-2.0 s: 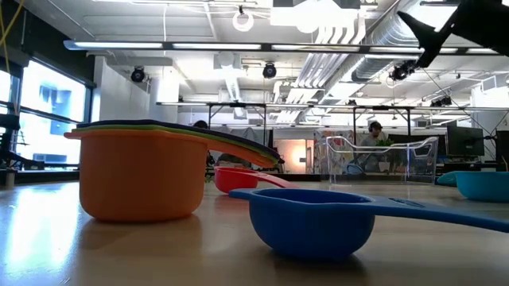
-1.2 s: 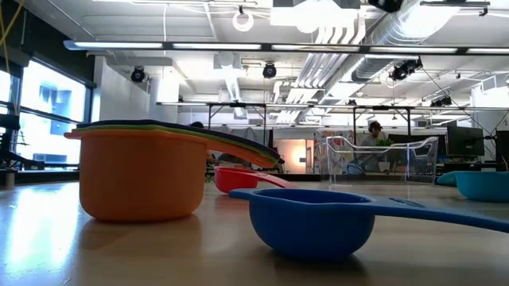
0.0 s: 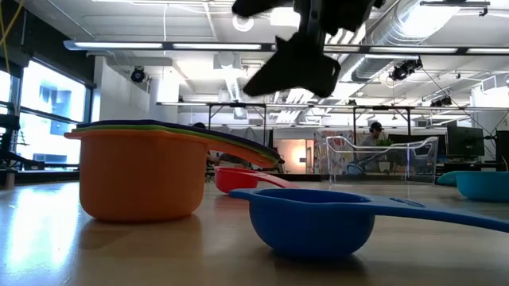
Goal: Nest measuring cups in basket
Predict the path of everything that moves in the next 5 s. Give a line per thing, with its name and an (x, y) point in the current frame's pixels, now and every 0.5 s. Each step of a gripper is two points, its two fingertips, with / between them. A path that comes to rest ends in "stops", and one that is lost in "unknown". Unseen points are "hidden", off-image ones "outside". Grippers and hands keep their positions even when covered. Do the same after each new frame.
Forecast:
robot's right gripper: (239, 24)/(248, 96) (245, 102)/(256, 151) (237, 128)/(255, 164) (316, 60)/(318, 115) (486, 47)/(442, 88) outside outside outside outside outside (323, 51)/(323, 51)

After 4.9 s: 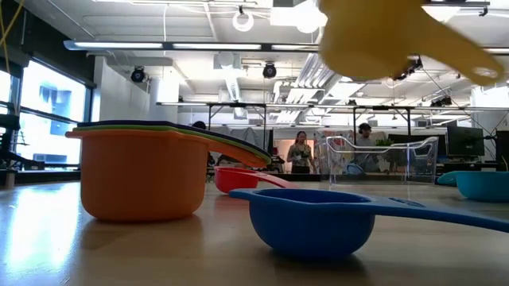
yellow measuring cup: (388, 33) (291, 6) hidden hidden hidden (169, 59) (164, 78) (172, 89) (168, 84) (160, 91) (156, 111)
robot's right gripper: (352, 62)/(352, 62) outside outside outside (164, 15)/(164, 15) (158, 76)/(158, 76) (150, 88)/(150, 88) (162, 100)/(162, 100) (161, 98)/(161, 99) (154, 91)/(154, 95) (162, 93)/(160, 99)

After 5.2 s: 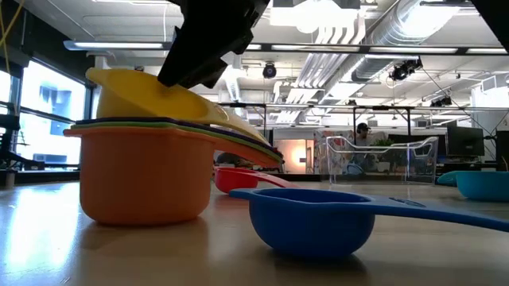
yellow measuring cup: (157, 110) (158, 141) (158, 141) (158, 141) (158, 141) (159, 142) stops
robot's right gripper: (167, 86)/(165, 96) (166, 92)/(167, 100) (190, 91)/(191, 100) (203, 105)/(207, 112) (222, 129)/(226, 132) (232, 161)/(234, 163) (245, 161)/(247, 164) (239, 132)/(242, 136) (265, 109)/(267, 111) (299, 111)/(298, 110) (298, 69)/(298, 71)

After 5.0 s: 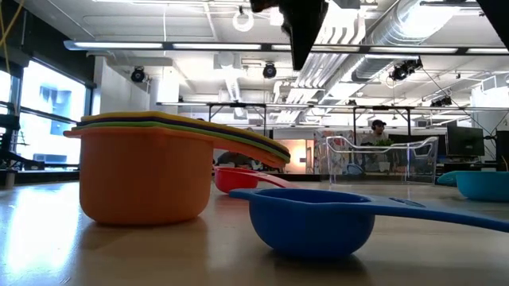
teal measuring cup: (483, 185) (483, 185) (483, 185) (483, 185) (483, 185) (483, 185) (483, 185) (483, 185) (484, 186) (466, 170) (419, 130)
robot's right gripper: (298, 69)/(298, 71) (313, 27)/(313, 31) (366, 51)/(364, 55) (423, 100)/(415, 103) (442, 109)/(428, 112) (445, 116)/(430, 119) (465, 141)/(444, 144) (467, 163)/(446, 165) (468, 179)/(449, 181) (460, 181)/(459, 182) (413, 147)/(413, 147)

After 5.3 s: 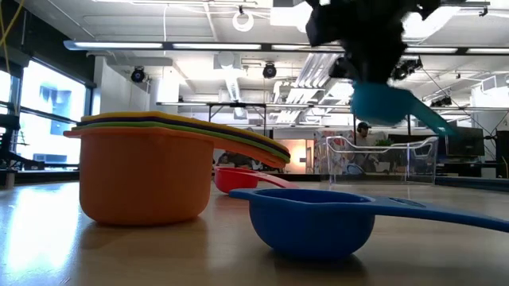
teal measuring cup: (391, 106) (308, 27) (269, 0) hidden hidden hidden (187, 48) (173, 51) (179, 73) (175, 121) (173, 132)
robot's right gripper: (370, 109)/(370, 109) (300, 40)/(300, 40) outside outside outside (193, 26)/(193, 26) (190, 66)/(190, 66) (180, 75)/(180, 75) (187, 96)/(187, 96) (180, 94)/(185, 103) (213, 63)/(218, 74)

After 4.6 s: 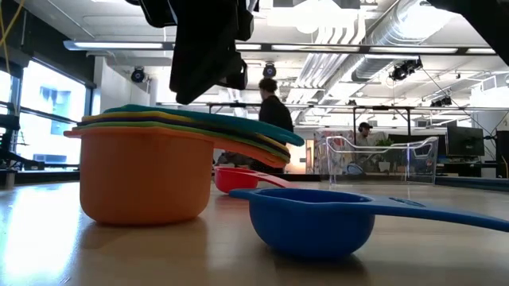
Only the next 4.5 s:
teal measuring cup: (173, 132) (173, 132) (173, 132) (173, 132) (167, 133) (162, 135) stops
robot's right gripper: (180, 94)/(184, 103) (243, 60)/(247, 70) (343, 103)/(338, 112) (278, 141)/(277, 150) (278, 156)/(278, 161) (272, 145)/(274, 149) (277, 138)/(278, 144) (272, 137)/(273, 143) (279, 86)/(279, 91) (283, 56)/(283, 59)

